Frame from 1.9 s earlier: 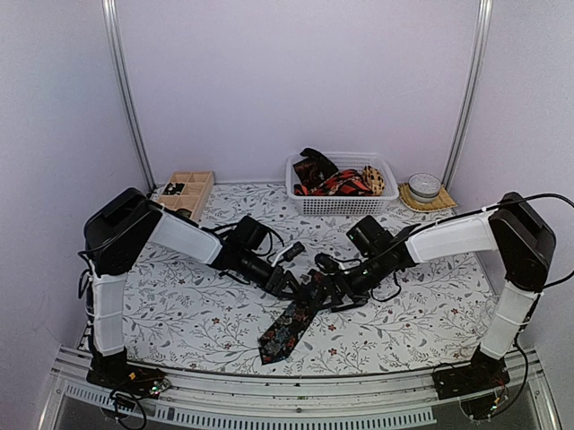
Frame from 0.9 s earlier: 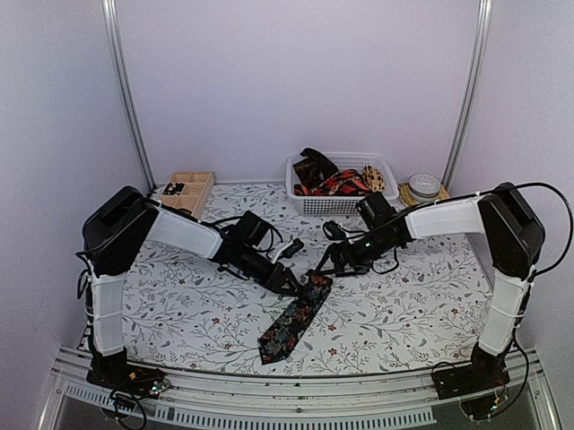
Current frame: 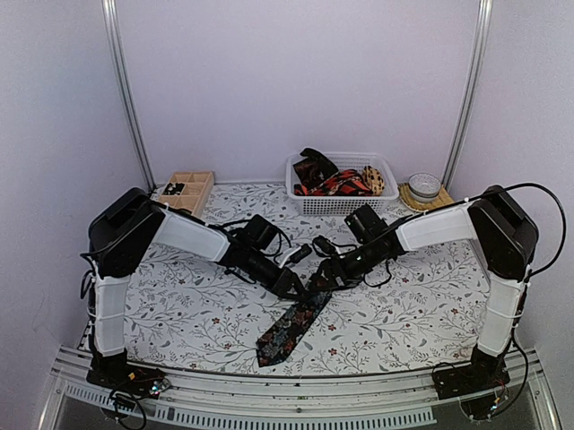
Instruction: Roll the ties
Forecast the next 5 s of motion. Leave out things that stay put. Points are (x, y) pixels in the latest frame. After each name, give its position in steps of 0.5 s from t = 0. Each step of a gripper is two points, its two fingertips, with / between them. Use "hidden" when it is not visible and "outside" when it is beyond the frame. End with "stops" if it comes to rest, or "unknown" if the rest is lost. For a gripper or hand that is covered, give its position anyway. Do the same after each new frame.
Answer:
dark floral tie: (293, 321) (292, 323) (297, 316) (301, 310) (301, 301) (298, 303) (296, 304) (300, 298) (303, 293) stops
robot's left gripper: (302, 297)/(308, 299) (302, 298)/(309, 300) (294, 294)/(306, 298) (268, 296)/(283, 301) (267, 297)/(283, 301) (275, 298)/(288, 302) (278, 298)/(291, 302) (279, 298)/(292, 302) (281, 290)/(297, 295) (303, 248)/(325, 253) (300, 266)/(322, 273)
robot's right gripper: (309, 290)/(324, 291) (314, 296)/(324, 296) (316, 294)/(324, 292) (323, 285)/(334, 277) (325, 273)/(335, 265) (320, 275)/(330, 267) (312, 287)/(331, 270) (304, 285)/(327, 266) (302, 264)/(328, 250) (338, 231)/(364, 232) (337, 251)/(360, 256)

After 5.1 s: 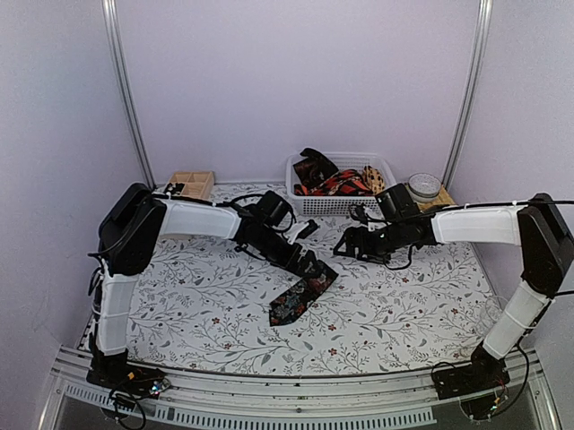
dark floral tie: (304, 291) (302, 293) (300, 294) (298, 295) (297, 293) (296, 289) (301, 280) stops
robot's left gripper: (298, 268)/(320, 276) (291, 275)/(310, 284) (293, 280)/(307, 287) (292, 283)/(305, 289) (292, 284)/(303, 290) (277, 288)/(293, 295) (269, 292)/(285, 298) (278, 278)/(294, 284) (286, 278)/(298, 283) (288, 283)/(298, 288) (286, 284)/(297, 289)
robot's right gripper: (334, 252)/(358, 258) (323, 265)/(342, 271) (315, 273)/(331, 277) (306, 282)/(320, 281) (307, 288)/(319, 286) (314, 281)/(326, 278) (319, 268)/(334, 262) (320, 268)/(335, 261) (318, 267)/(335, 259) (319, 265)/(336, 257) (311, 275)/(333, 261)

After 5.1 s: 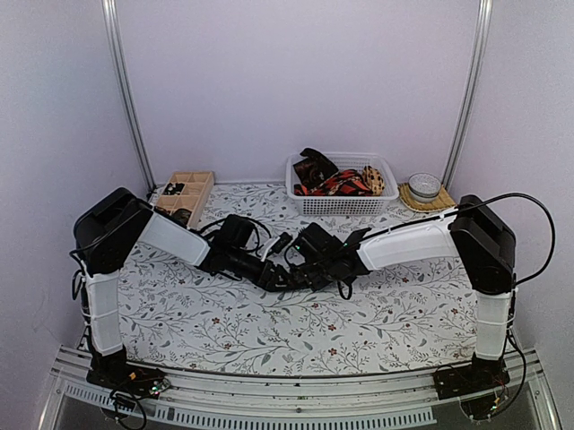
dark floral tie: (301, 277) (300, 275) (299, 273) (299, 271) (298, 270) (298, 269) (297, 269) (290, 270) (276, 266) stops
robot's left gripper: (286, 284)/(297, 289) (286, 284)/(297, 289) (275, 281)/(289, 285) (269, 278)/(285, 283) (262, 268)/(285, 272) (278, 225)/(301, 228) (297, 244)/(321, 251) (282, 256)/(307, 265) (268, 259)/(291, 263) (261, 250)/(285, 253) (234, 250)/(258, 250)
robot's right gripper: (310, 276)/(333, 262) (305, 276)/(329, 262) (301, 266)/(326, 255) (295, 266)/(319, 259) (293, 257)/(316, 252) (323, 230)/(347, 231) (337, 246)/(361, 248) (337, 247)/(362, 250) (334, 248)/(358, 251) (316, 240)/(340, 245) (298, 253)/(311, 256)

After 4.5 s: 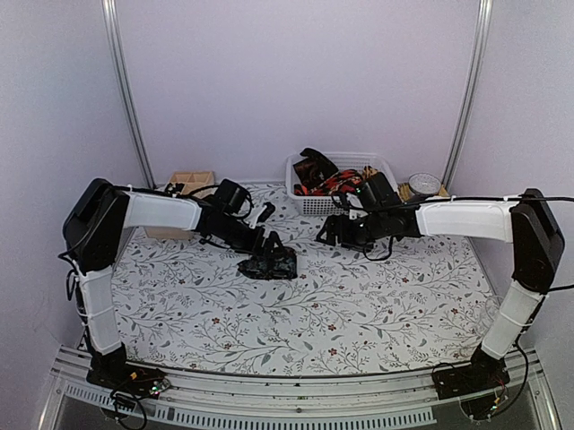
dark floral tie: (271, 264) (271, 265) (272, 265) (272, 265) (280, 266) (306, 270) (320, 272) (333, 274) stops
robot's left gripper: (262, 251)/(285, 254) (236, 246)/(260, 247) (232, 266)/(248, 266) (235, 263)/(247, 264) (256, 264)/(264, 265) (279, 268)/(287, 270) (302, 274)/(311, 277) (281, 266)/(308, 274) (317, 231)/(341, 239) (317, 260)/(339, 269) (308, 264)/(324, 270)
robot's right gripper: (317, 239)/(341, 245) (298, 252)/(312, 255) (293, 259)/(301, 261) (284, 261)/(291, 262) (283, 261)/(290, 262) (305, 277)/(313, 278) (317, 261)/(328, 262) (323, 254)/(339, 257) (357, 239)/(377, 248) (350, 254)/(370, 265) (343, 258)/(362, 270)

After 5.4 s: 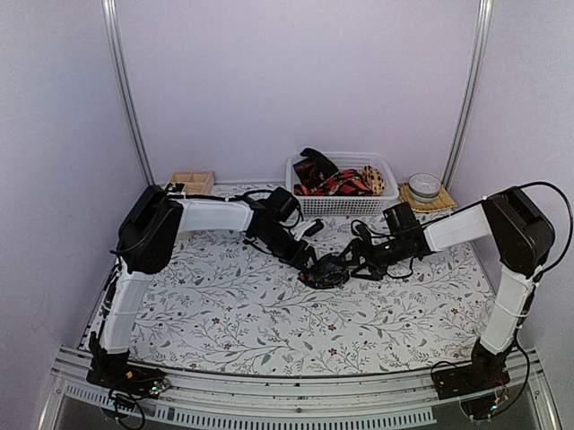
dark floral tie: (326, 272) (325, 271) (325, 271) (324, 270) (321, 270) (325, 266) (330, 264) (333, 264) (337, 263) (342, 257) (351, 247)
wooden compartment box: (179, 204) (179, 204) (179, 204) (179, 204) (179, 204) (179, 204) (179, 204) (179, 204) (188, 219) (201, 233) (221, 246)
robot's left gripper: (305, 266)/(317, 271) (307, 269)/(316, 273) (309, 271)/(316, 274) (310, 273)/(316, 275) (303, 271)/(312, 274) (230, 207)/(257, 208) (196, 197)/(223, 199) (188, 205)/(209, 208) (197, 212)/(214, 213) (231, 255)/(250, 254) (281, 211)/(308, 209)
robot's right gripper: (336, 262)/(352, 274) (326, 258)/(342, 273) (322, 264)/(337, 276) (319, 265)/(334, 274) (317, 268)/(329, 270) (320, 265)/(332, 265) (327, 256)/(339, 257) (330, 258)/(342, 258) (334, 261)/(346, 262) (339, 250)/(351, 251) (364, 229)/(377, 231)

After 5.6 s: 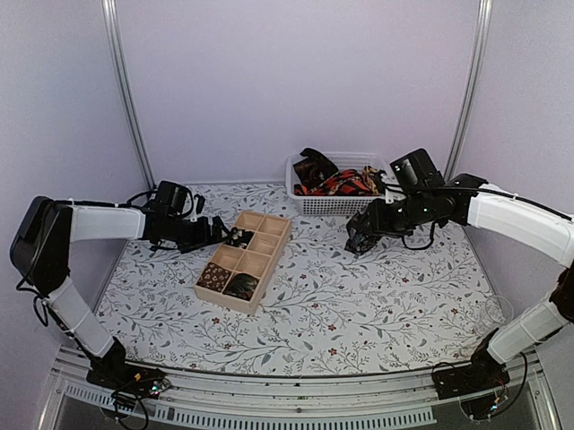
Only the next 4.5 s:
dark floral tie: (361, 234) (332, 219) (305, 228) (295, 243) (295, 255) (300, 260) (300, 265) stops
wooden compartment box: (245, 261) (255, 263) (280, 268) (285, 269) stops
robot's left gripper: (205, 244)/(231, 235) (224, 268)/(248, 257) (249, 270)/(273, 260) (231, 256)/(257, 248) (228, 262)/(254, 256) stops
robot's right gripper: (357, 228)/(369, 230) (330, 199)/(341, 204) (302, 214)/(312, 219) (288, 238)/(298, 243) (292, 254)/(303, 258) (296, 260)/(309, 261) (293, 267)/(307, 266) (292, 264)/(308, 261) (290, 264)/(311, 260) (286, 261)/(312, 256)

